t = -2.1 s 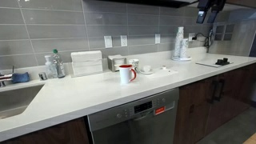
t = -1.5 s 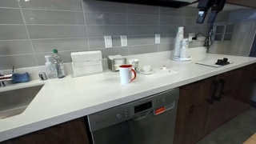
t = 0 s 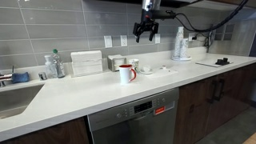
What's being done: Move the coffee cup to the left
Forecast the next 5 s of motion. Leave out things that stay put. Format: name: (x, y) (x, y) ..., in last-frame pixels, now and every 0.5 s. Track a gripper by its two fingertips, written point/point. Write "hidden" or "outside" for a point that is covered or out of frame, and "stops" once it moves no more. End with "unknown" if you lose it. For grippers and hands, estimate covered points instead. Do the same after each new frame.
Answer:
patterned paper coffee cup: (134, 66) (134, 66) (134, 66) (134, 66) (134, 66) (134, 66) (134, 66) (134, 66) (134, 61) (132, 53) (130, 44)
gripper: (150, 41)/(138, 43) (142, 45)/(130, 47) (138, 47)/(127, 49) (139, 48)/(127, 50) (135, 55)/(124, 56) (133, 58)/(123, 59) (132, 61)/(125, 62) (131, 62)/(130, 62) (129, 59)/(129, 59) (127, 47)/(127, 47) (125, 38)/(124, 38)

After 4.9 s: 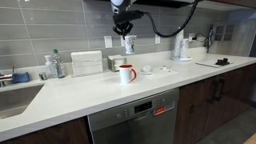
patterned paper coffee cup: (130, 44) (125, 42) (120, 42) (119, 41) (103, 47) (98, 58) (102, 65) (105, 73) (107, 76) (106, 78) (105, 78)
gripper: (125, 39)/(125, 39) (119, 36)/(118, 36) (114, 35)/(114, 36) (114, 35)/(113, 35) (93, 39)/(92, 39) (92, 53)/(91, 53) (96, 60)/(95, 60) (98, 67)/(97, 67) (102, 71)/(101, 71) (99, 73)/(99, 73) (99, 74)/(97, 74)

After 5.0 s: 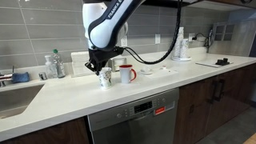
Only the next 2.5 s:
gripper: (99, 74)/(97, 74) (98, 67)/(90, 71) (102, 54)/(89, 58) (116, 43)/(103, 45) (132, 36)/(120, 38) (147, 28)/(134, 30)

